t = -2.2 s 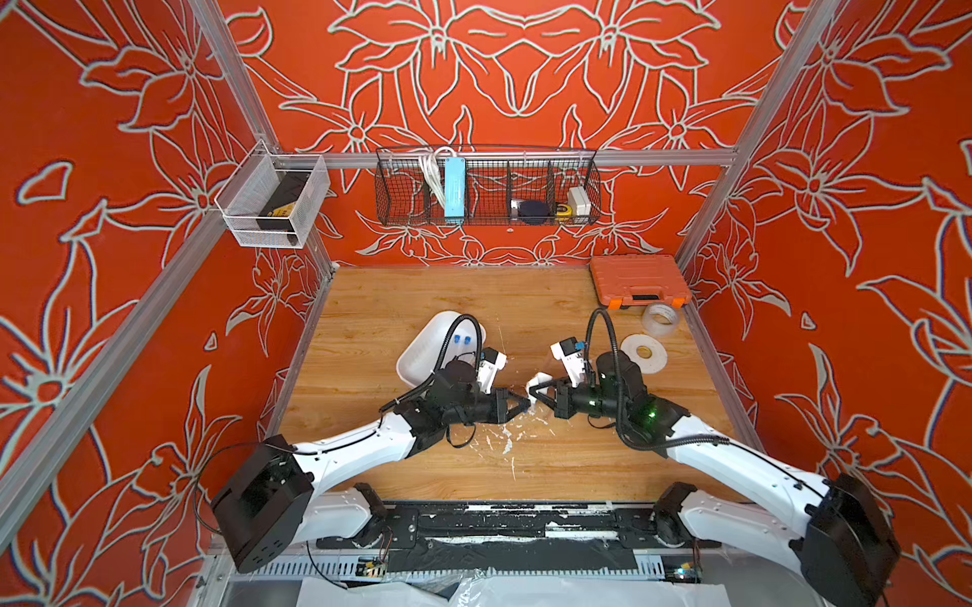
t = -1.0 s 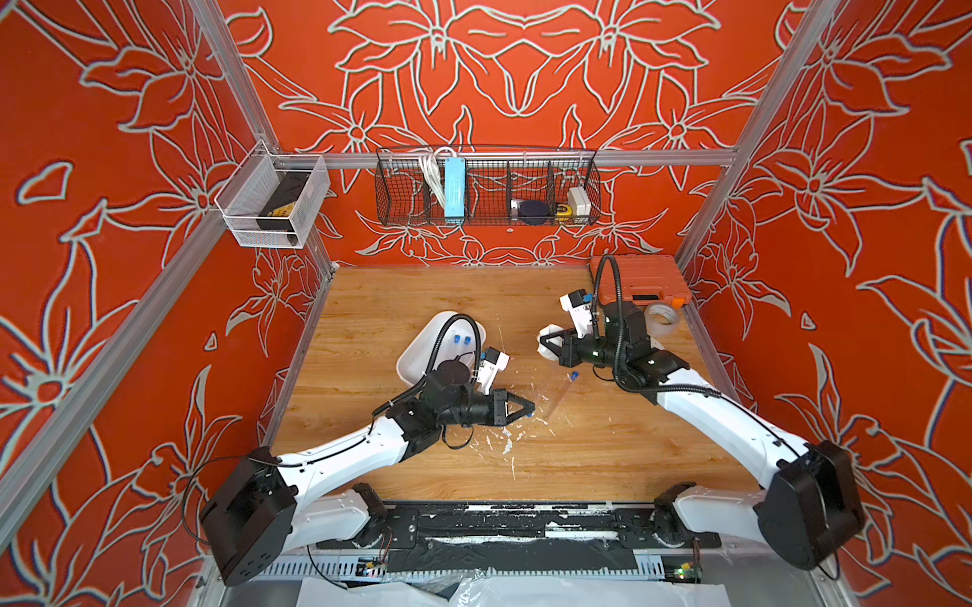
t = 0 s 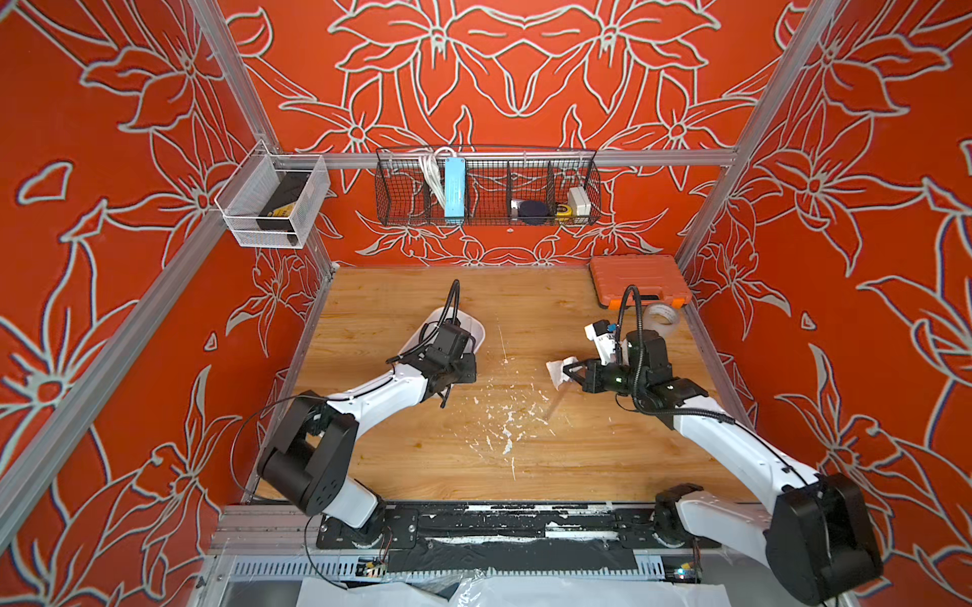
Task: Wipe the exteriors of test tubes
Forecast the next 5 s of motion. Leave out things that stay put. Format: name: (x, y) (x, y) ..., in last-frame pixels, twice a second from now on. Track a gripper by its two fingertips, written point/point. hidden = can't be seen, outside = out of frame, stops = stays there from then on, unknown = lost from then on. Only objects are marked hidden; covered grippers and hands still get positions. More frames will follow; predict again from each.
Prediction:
white wipe: (560, 372) (563, 373) (562, 376) (562, 376) (591, 370) (607, 375) (608, 379) (595, 381) (564, 384) (559, 381) (559, 369)
left gripper: (472, 367)/(469, 375) (465, 360)/(462, 367) (459, 341)/(454, 354) (460, 352)/(454, 364) (540, 380)/(534, 400) (566, 412)/(556, 429) (565, 420)/(557, 428) (562, 410)/(557, 415) (552, 407)/(550, 411) (550, 413)/(549, 417) (547, 414)/(545, 419)
right gripper: (563, 367)/(563, 372) (565, 370)/(565, 375) (565, 373)/(565, 378) (565, 373)/(565, 378) (593, 367)/(593, 372) (609, 371)/(609, 375) (609, 373)/(609, 378) (598, 375)/(598, 379) (567, 380)/(567, 385) (551, 380)/(551, 384) (549, 366)/(549, 371)

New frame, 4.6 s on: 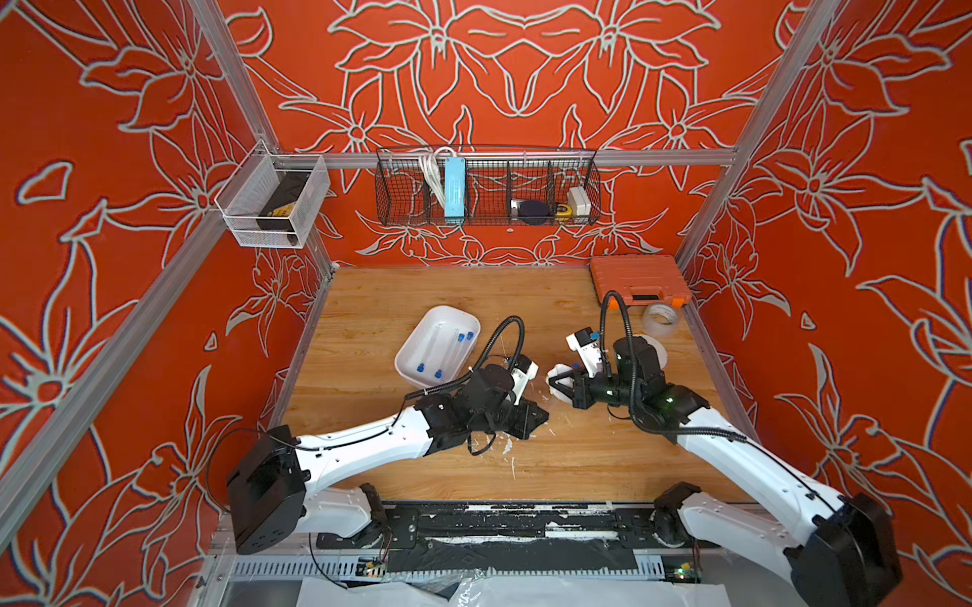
white wipe: (559, 381) (559, 366) (557, 381) (555, 386) (556, 384) (608, 361) (625, 359) stops
left gripper: (550, 414)/(548, 419) (546, 414)/(544, 419) (545, 411)/(544, 416) (547, 412)/(543, 420) (549, 414)/(542, 428) (586, 462)/(569, 484) (628, 508)/(613, 530) (639, 521)/(622, 541) (642, 521)/(625, 542) (648, 524)/(632, 543) (643, 517)/(629, 537)
right gripper: (548, 379)/(548, 384) (550, 363)/(550, 367) (548, 379)/(548, 384) (551, 384)/(551, 388) (560, 381)/(560, 386) (607, 356)/(607, 360) (626, 351)/(626, 356) stops

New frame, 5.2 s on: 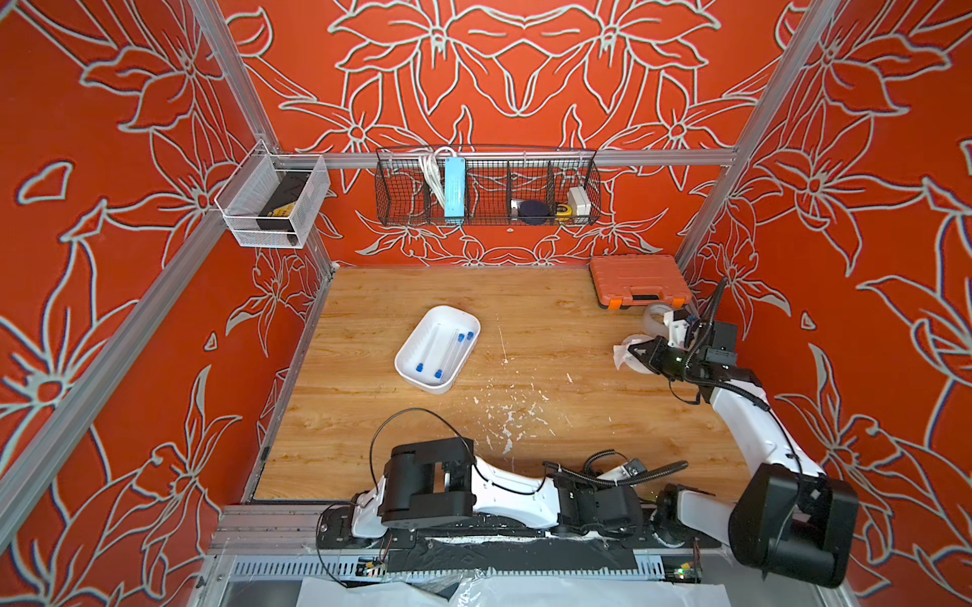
blue-capped test tube: hidden hidden hidden hidden hidden hidden (638, 466) (607, 449) (561, 426) (536, 423) (527, 418)
white wipe: (627, 355) (629, 352) (629, 350) (630, 348) (629, 348) (629, 348) (630, 348) (619, 349) (598, 359) (574, 399) (544, 415)
left gripper: (639, 514)/(627, 534) (618, 490)/(609, 510) (625, 489)/(614, 509) (631, 489)/(619, 508) (635, 493)/(622, 512) (637, 494)/(625, 510) (630, 488)/(621, 497) (598, 471)/(592, 476) (557, 452)/(553, 457) (532, 445)/(528, 449) (526, 437)/(524, 442)
right gripper: (629, 346)/(629, 351) (630, 343)/(630, 348) (631, 339)/(631, 344) (632, 336)/(632, 340) (632, 335)/(632, 340) (632, 335)/(632, 340) (632, 335)/(632, 340) (621, 339)/(621, 344) (601, 353)/(601, 357) (576, 395)/(576, 399) (548, 411)/(550, 415)

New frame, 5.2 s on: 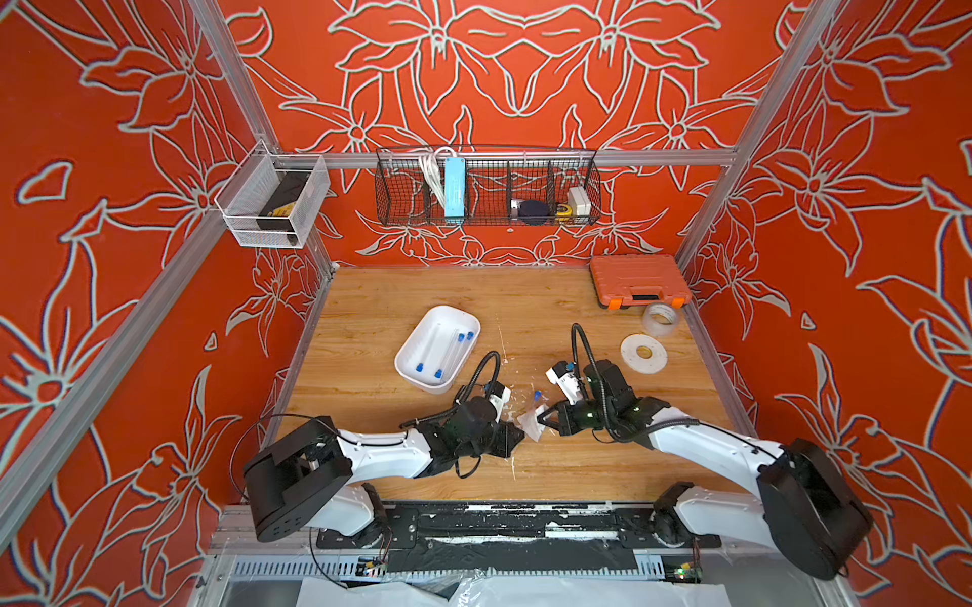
white wipe: (532, 422) (562, 429) (575, 438) (577, 444) (564, 436) (548, 417) (541, 415) (534, 413) (540, 384) (535, 389) (521, 405)
left gripper: (524, 434)/(522, 439) (516, 434)/(514, 439) (508, 439)/(503, 442) (507, 443)/(502, 447) (512, 444)/(508, 449) (521, 443)/(516, 448) (520, 444)/(517, 448) (520, 445)/(518, 449) (523, 441)/(522, 446) (520, 429)/(520, 433) (518, 417)/(517, 421)
right gripper: (538, 417)/(539, 422) (554, 417)/(557, 422) (562, 428)/(566, 432) (563, 441)/(569, 446) (559, 436)/(564, 440) (549, 425)/(551, 429) (540, 423)/(541, 428) (530, 422)/(532, 427) (538, 392)/(539, 397) (532, 395)/(533, 399) (521, 410)/(523, 414)

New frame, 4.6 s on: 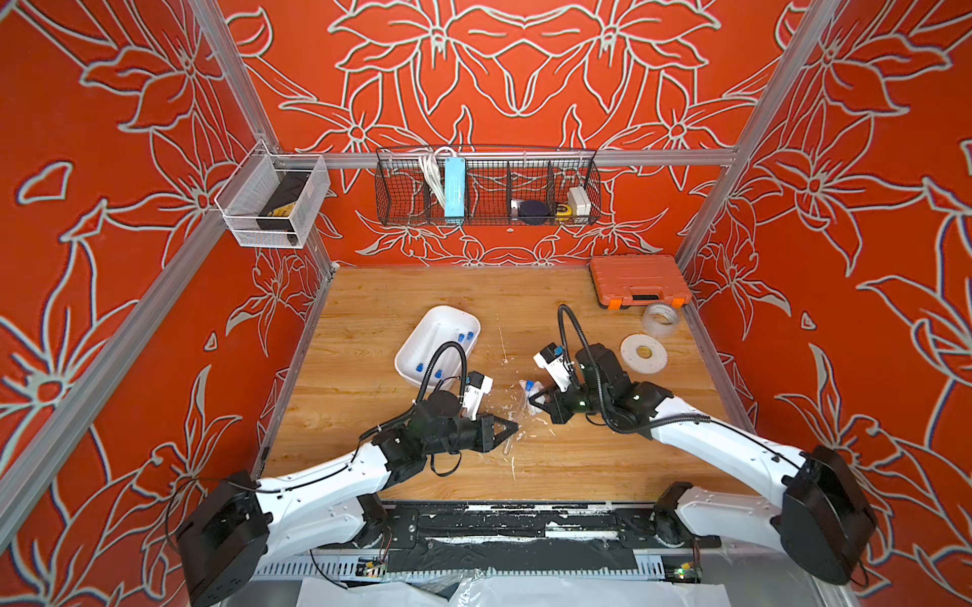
blue-capped test tube: (518, 408) (513, 401) (513, 396) (513, 398) (513, 399) (513, 392) (513, 382) (495, 367) (458, 346) (447, 352) (447, 354)
white wipe: (533, 395) (518, 410) (517, 427) (520, 415) (523, 398) (518, 408) (511, 426) (509, 425) (514, 420) (522, 420) (526, 419)
left gripper: (518, 425)/(518, 429) (518, 414)/(517, 418) (520, 409)/(519, 413) (517, 413)/(516, 417) (515, 414)/(513, 419) (515, 408)/(513, 412) (514, 399)/(513, 403) (496, 386)/(493, 391) (459, 369)/(455, 373) (452, 367)/(447, 372) (458, 353)/(454, 367)
right gripper: (528, 399)/(530, 404) (519, 414)/(521, 418) (516, 423)/(518, 428) (517, 412)/(519, 417) (519, 399)/(520, 404) (515, 410)/(517, 414) (507, 424)/(508, 429) (505, 425)/(507, 429) (511, 422)/(512, 427) (519, 423)/(520, 428) (522, 422)/(524, 427)

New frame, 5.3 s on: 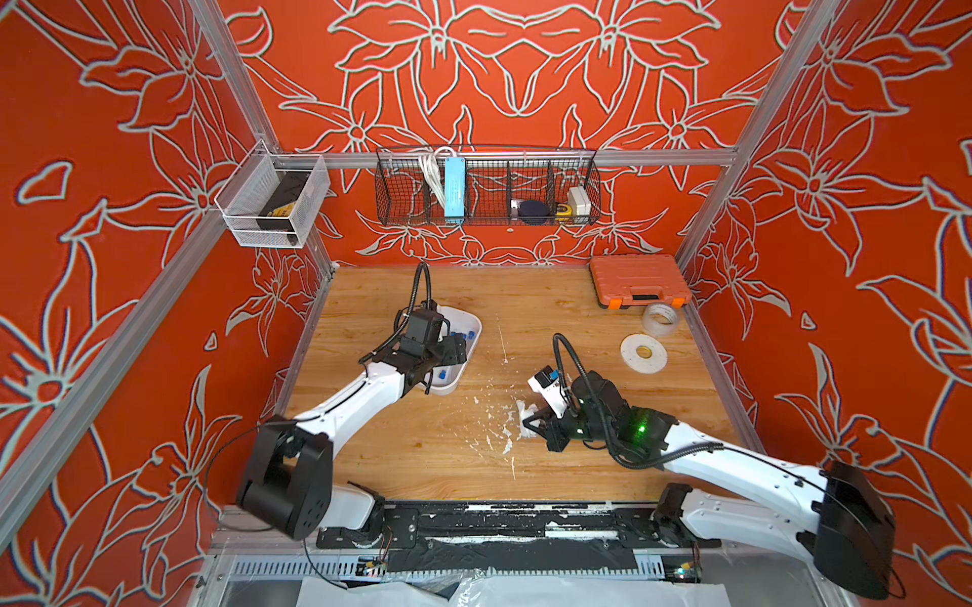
blue-capped test tube: (447, 355) (447, 355) (447, 355) (449, 355) (460, 360) stops
white wipe: (528, 417) (532, 408) (534, 399) (533, 395) (535, 391) (557, 396) (567, 384) (568, 385) (567, 384) (568, 384) (581, 379)
white plastic tray: (440, 351) (440, 351) (440, 351) (442, 351) (458, 354) (466, 356) stops
left gripper: (465, 338)/(463, 361) (479, 359)/(472, 383) (484, 373)/(476, 398) (485, 371)/(479, 395) (507, 369)/(497, 391) (519, 365)/(508, 389) (540, 408)/(525, 433) (572, 415)/(558, 441) (581, 415)/(567, 439) (582, 416)/(567, 436) (570, 416)/(554, 436)
right gripper: (524, 420)/(525, 425) (524, 405)/(536, 419) (529, 391)/(546, 411) (536, 383)/(550, 404) (540, 379)/(552, 399) (535, 385)/(544, 401) (544, 365)/(554, 377) (548, 356)/(567, 371) (548, 355)/(571, 371) (553, 354)/(576, 374) (571, 344)/(587, 369)

